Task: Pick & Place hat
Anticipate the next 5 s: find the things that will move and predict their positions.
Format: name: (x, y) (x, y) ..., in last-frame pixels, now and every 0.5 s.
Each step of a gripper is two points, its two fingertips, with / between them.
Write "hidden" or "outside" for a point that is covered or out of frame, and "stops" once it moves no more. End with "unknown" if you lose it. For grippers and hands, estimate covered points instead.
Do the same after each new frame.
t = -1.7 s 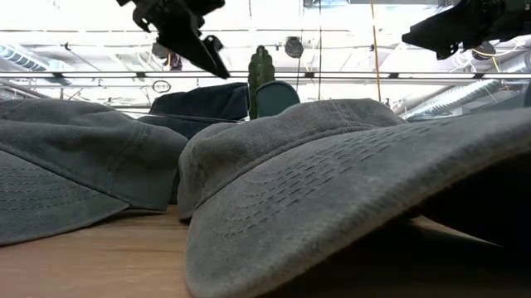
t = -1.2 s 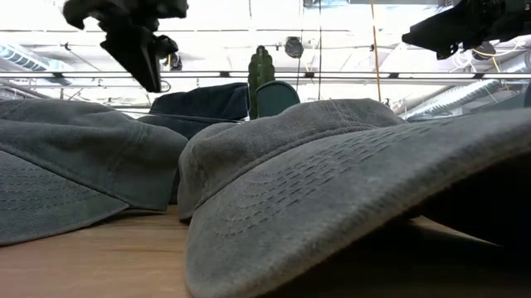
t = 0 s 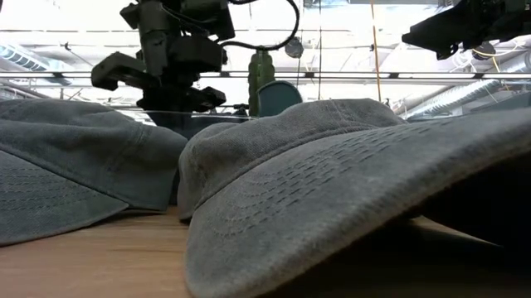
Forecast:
gray baseball cap: hidden hidden hidden hidden hidden hidden hidden hidden (12, 46) (33, 42) (111, 16)
left gripper: (177, 147)/(185, 147) (171, 136)/(179, 136) (168, 129)/(176, 129) outside outside outside outside outside outside outside outside
right gripper: (402, 40)/(403, 35) (402, 40)/(403, 35) (402, 40)/(403, 35) (402, 40)/(403, 35) (402, 40)/(403, 35) (402, 40)/(403, 35) (402, 40)/(403, 35) (402, 40)/(403, 35) (402, 40)/(403, 35) (402, 40)/(403, 35) (401, 29)/(406, 18)

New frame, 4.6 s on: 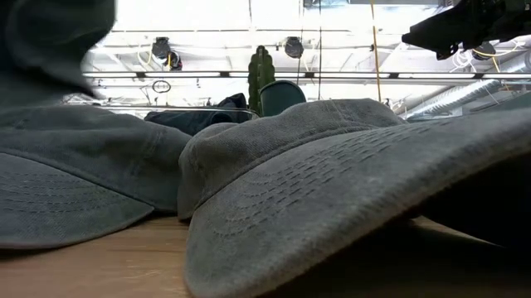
gray baseball cap: (41, 40) (137, 7) (170, 11) (181, 20) (184, 25) (189, 20) (219, 14) (289, 18) (359, 22) (377, 27) (371, 32)
right gripper: (402, 40)/(403, 35) (401, 25)/(408, 12) (358, 9)/(365, 3) outside outside outside outside outside outside outside outside

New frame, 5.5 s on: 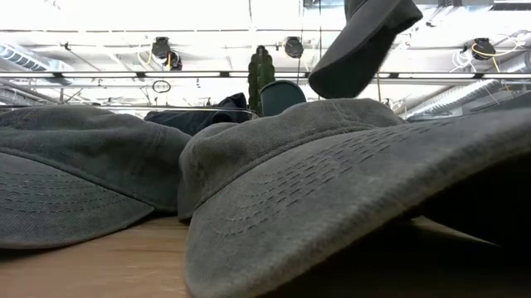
gray baseball cap: (365, 37) (369, 39) (373, 42) (373, 48) (366, 60) (363, 79) (367, 86) (373, 93) (380, 100) (389, 109) (396, 120)
right gripper: outside outside outside outside (352, 3)/(356, 2) (352, 19)/(355, 15) (354, 31)/(358, 26) (357, 42)/(360, 37) (361, 53)/(364, 48) (367, 67)/(371, 62) (377, 85)/(381, 80)

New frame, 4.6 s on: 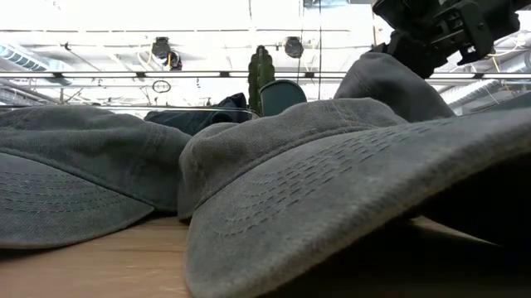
gray baseball cap: (390, 110) (397, 121) (404, 132) (410, 144) (412, 149) (412, 149) (413, 147) (416, 139) (423, 132) (431, 144) (431, 148)
right gripper: (368, 70)/(372, 65) (379, 87)/(383, 83) (391, 106)/(395, 102) (405, 125)/(410, 121) (410, 130)/(415, 127) (411, 131)/(416, 127) (412, 127)/(417, 124) (415, 113)/(420, 110) (415, 95)/(421, 94) (381, 75)/(385, 78) (384, 97)/(389, 99)

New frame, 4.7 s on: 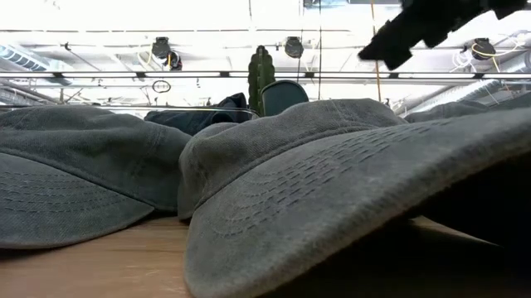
gray baseball cap: (86, 173) (86, 173) (86, 173) (86, 173) (86, 173) (86, 173) (86, 173) (86, 173) (86, 173) (81, 176) (67, 183)
left gripper: outside outside outside outside outside outside (179, 18)/(184, 17) (27, 107)/(75, 99) (26, 112)/(101, 115) (24, 126)/(101, 132) (19, 150)/(63, 153)
right gripper: (358, 55)/(362, 59) (406, 132)/(412, 133) (373, 75)/(378, 79) (347, 28)/(349, 33) (344, 19)/(347, 25) (345, 22)/(347, 27) (345, 22)/(347, 27) (341, 8)/(343, 14) (339, 3)/(342, 5) (339, 0)/(342, 0) (341, 0)/(343, 0)

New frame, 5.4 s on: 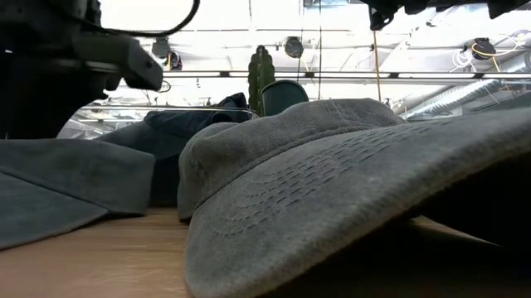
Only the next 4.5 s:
gray baseball cap: (56, 188) (66, 121) (85, 64) (143, 44) (202, 24) (231, 19) (240, 22) (241, 22) (245, 20) (250, 19)
right gripper: (342, 0)/(344, 0) (342, 0)/(344, 0) (340, 0)/(343, 0) (329, 0)/(334, 0) (318, 0)/(325, 0) (307, 0)/(317, 0) (295, 0)/(310, 0) (287, 0)/(300, 0) (286, 0)/(295, 0) (286, 0)/(295, 0)

